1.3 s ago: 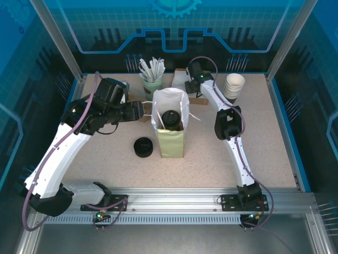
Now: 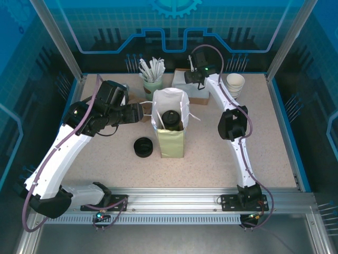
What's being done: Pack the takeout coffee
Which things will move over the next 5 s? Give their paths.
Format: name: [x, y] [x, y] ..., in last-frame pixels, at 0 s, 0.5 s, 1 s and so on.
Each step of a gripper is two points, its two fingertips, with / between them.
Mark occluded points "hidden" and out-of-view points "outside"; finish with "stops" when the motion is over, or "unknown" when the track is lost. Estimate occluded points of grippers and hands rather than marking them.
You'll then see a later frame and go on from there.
white paper napkin: [191, 84] [191, 84] [191, 84] [190, 81] [189, 78] [189, 72] [189, 66] [180, 78] [169, 92] [166, 104] [166, 107]
robot's left gripper: [126, 113]/[139, 112] [125, 114]/[139, 112] [126, 113]/[139, 112] [126, 113]/[140, 112] [126, 113]/[140, 112] [126, 114]/[140, 112] [130, 114]/[144, 113] [138, 112]/[150, 111] [142, 111]/[154, 109] stops
robot's right gripper: [188, 78]/[197, 77] [187, 88]/[196, 86] [189, 88]/[195, 87] [191, 88]/[193, 88] [192, 84]/[192, 84] [194, 62]/[194, 62] [199, 49]/[199, 49] [187, 67]/[187, 67] [178, 78]/[178, 78] [171, 95]/[171, 95] [170, 108]/[170, 108]

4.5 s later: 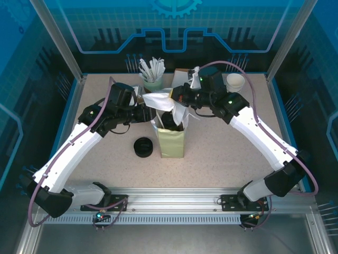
white paper napkin: [166, 104] [166, 107] [166, 109] [168, 110] [169, 111] [168, 111] [168, 113] stops
robot's left gripper: [142, 113]/[154, 111] [141, 113]/[153, 111] [141, 113]/[153, 111] [139, 112]/[151, 111] [138, 113]/[150, 112] [138, 114]/[150, 112] [138, 114]/[150, 113] [138, 114]/[150, 112] [136, 113]/[148, 111] [134, 113]/[146, 111] [118, 102]/[133, 98]
robot's right gripper: [171, 95]/[171, 95] [170, 108]/[170, 108] [175, 113]/[175, 113] [180, 114]/[180, 114] [180, 116]/[180, 116] [177, 119]/[177, 119] [171, 109]/[177, 108] [167, 104]/[173, 103] [164, 109]/[170, 108] [163, 111]/[168, 109] [186, 88]/[197, 86]

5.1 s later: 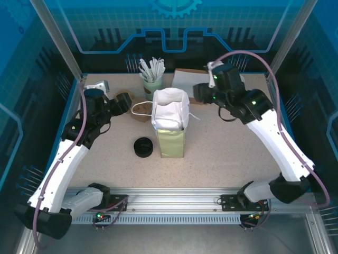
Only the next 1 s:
robot's left gripper: [111, 102]/[127, 97] [97, 121]/[115, 115] [100, 124]/[118, 120]
robot's right gripper: [197, 89]/[210, 87] [233, 116]/[253, 119] [227, 121]/[245, 122]

